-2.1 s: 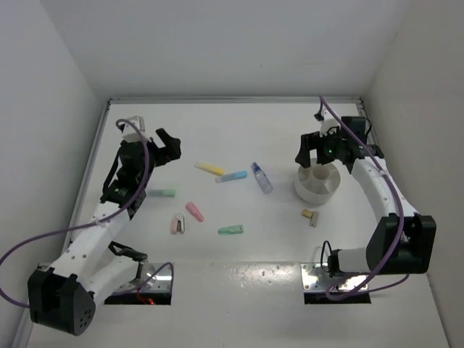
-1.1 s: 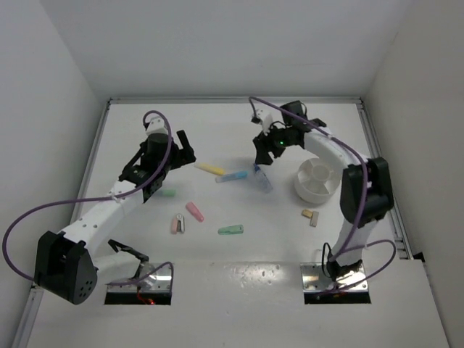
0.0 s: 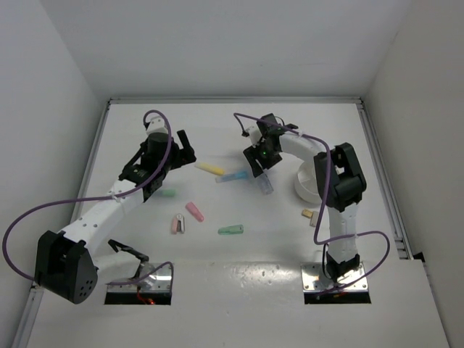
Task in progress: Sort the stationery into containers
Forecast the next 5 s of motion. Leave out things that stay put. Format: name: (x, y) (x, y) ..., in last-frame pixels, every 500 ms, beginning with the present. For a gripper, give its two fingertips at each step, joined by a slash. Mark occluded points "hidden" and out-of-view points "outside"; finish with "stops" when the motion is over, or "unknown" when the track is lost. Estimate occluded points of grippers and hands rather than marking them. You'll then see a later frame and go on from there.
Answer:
clear spray bottle with blue top: (263, 179) (263, 179) (264, 179) (296, 147) hidden hidden hidden hidden (320, 175) hidden hidden
robot's left gripper: (169, 156)/(192, 150) (169, 156)/(193, 150) (169, 156)/(193, 150) (171, 157)/(194, 151) (175, 158)/(197, 153) (177, 159)/(199, 154) (177, 159)/(200, 155) (198, 166)/(202, 166) (217, 167)/(217, 167) (217, 174)/(228, 179) (231, 167)/(239, 174)
robot's right gripper: (256, 175)/(267, 168) (260, 177)/(269, 171) (258, 177)/(263, 173) (290, 134)/(299, 130) (321, 143)/(331, 143) (322, 149)/(332, 149) (316, 158)/(325, 157) (311, 161)/(327, 159) (312, 150)/(314, 149) (292, 165)/(312, 150) (291, 165)/(312, 150)

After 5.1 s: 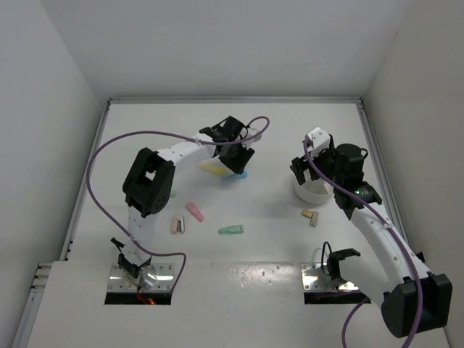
blue highlighter: (231, 176) (232, 176) (235, 176) (251, 155) (280, 143) (301, 148) (307, 151) (309, 158) (308, 164) (307, 167) (307, 167)
robot's left gripper: (234, 166)/(242, 173) (234, 173)/(242, 182) (239, 175)/(242, 178) (240, 158)/(244, 161) (289, 141)/(292, 143) (306, 137)/(307, 139) (311, 145)/(312, 146) (312, 151)/(313, 152) (313, 155)/(316, 157) (311, 152)/(314, 154) (272, 118)/(272, 118)
robot's right gripper: (291, 165)/(313, 150) (292, 165)/(314, 149) (293, 164)/(315, 148) (310, 153)/(311, 153) (319, 148)/(320, 148) stops

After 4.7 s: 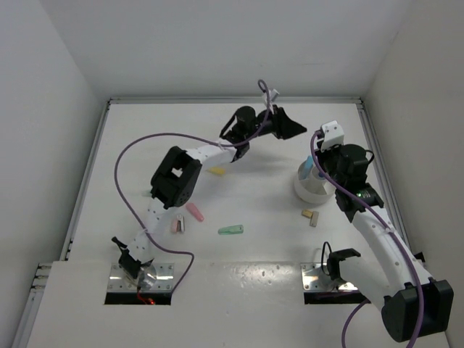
yellow highlighter: (210, 168) (210, 168) (210, 168) (212, 167) (212, 167) (213, 166) (211, 171) (213, 173) (224, 171) (269, 142) (298, 146)
robot's left gripper: (301, 126)/(306, 129) (219, 140)/(235, 130) (191, 168)/(205, 155) (195, 170)/(207, 158) (197, 172)/(209, 161) (201, 170)/(211, 159) (196, 174)/(203, 168) (201, 169)/(205, 166) (218, 163)/(223, 161) (273, 123)/(278, 124) (302, 131)/(304, 132)

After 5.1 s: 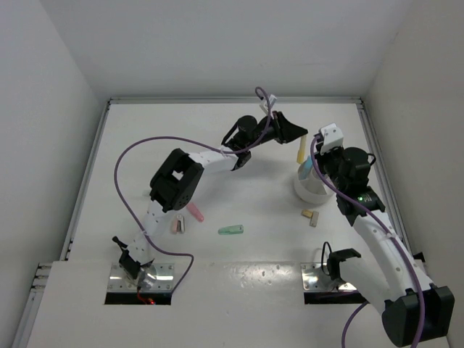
yellow highlighter: (302, 146) (308, 154) (307, 160) (306, 163) stops
green highlighter: (161, 193) (161, 193) (161, 193) (161, 193) (161, 193) (161, 193) (161, 193) (161, 193) (161, 193) (161, 192) (185, 169)
robot's left gripper: (305, 130)/(307, 131) (313, 137)/(315, 139) (313, 143)/(316, 145) (313, 148)/(316, 150) (309, 155)/(313, 159) (307, 141)/(315, 148) (211, 147)/(227, 135) (153, 186)/(161, 168) (152, 198)/(158, 183) (154, 195)/(157, 188) (167, 181)/(171, 177)
robot's right gripper: (318, 148)/(319, 147) (318, 149)/(319, 149) (317, 149)/(318, 149) (316, 150)/(317, 149) (316, 150)/(317, 149) (316, 150)/(317, 149) (306, 155)/(323, 146) (306, 155)/(322, 146) (310, 154)/(313, 152) stops

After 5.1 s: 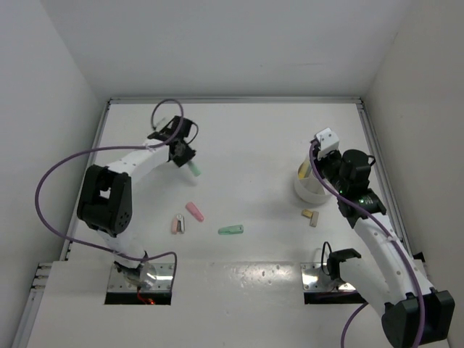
green highlighter: (191, 165) (273, 142) (303, 148) (307, 155) (307, 161) (307, 163) (306, 164) (306, 164) (306, 164) (306, 164) hidden
robot's left gripper: (186, 162)/(191, 159) (276, 136)/(280, 137) (306, 144)/(308, 146) (309, 148)/(311, 150) (311, 149)/(313, 151) (310, 153)/(312, 155) (307, 158)/(309, 160) (305, 159)/(310, 163) (303, 157)/(310, 162) (305, 139)/(313, 146) (236, 144)/(241, 143)
robot's right gripper: (312, 153)/(313, 153) (311, 153)/(312, 153) (311, 155)/(311, 154) (311, 155)/(311, 154) (311, 155)/(311, 154) (311, 155)/(311, 154) (310, 155)/(311, 154) (310, 155)/(311, 155) (309, 155)/(310, 155) (309, 155)/(310, 155) (290, 177)/(296, 169)

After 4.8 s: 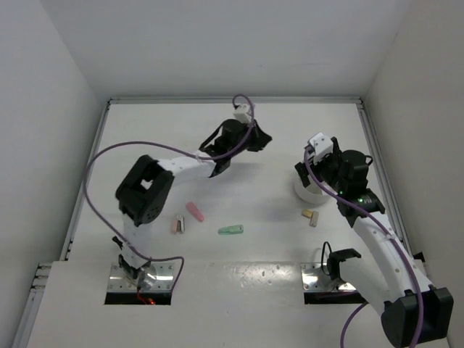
robot's left gripper: (272, 138)/(272, 138) (163, 160)/(186, 150) (140, 165)/(157, 155) (141, 166)/(160, 156) (142, 166)/(160, 156) (150, 166)/(168, 157) (156, 166)/(174, 159) (159, 166)/(177, 160) stops
robot's right gripper: (296, 166)/(318, 150) (257, 190)/(259, 179) (227, 227)/(227, 209) (224, 233)/(223, 216) (225, 229)/(225, 224) (249, 148)/(252, 145) (331, 124)/(336, 123) (333, 140)/(338, 140) (325, 151)/(330, 150) (323, 155)/(332, 153) (330, 144)/(332, 144)

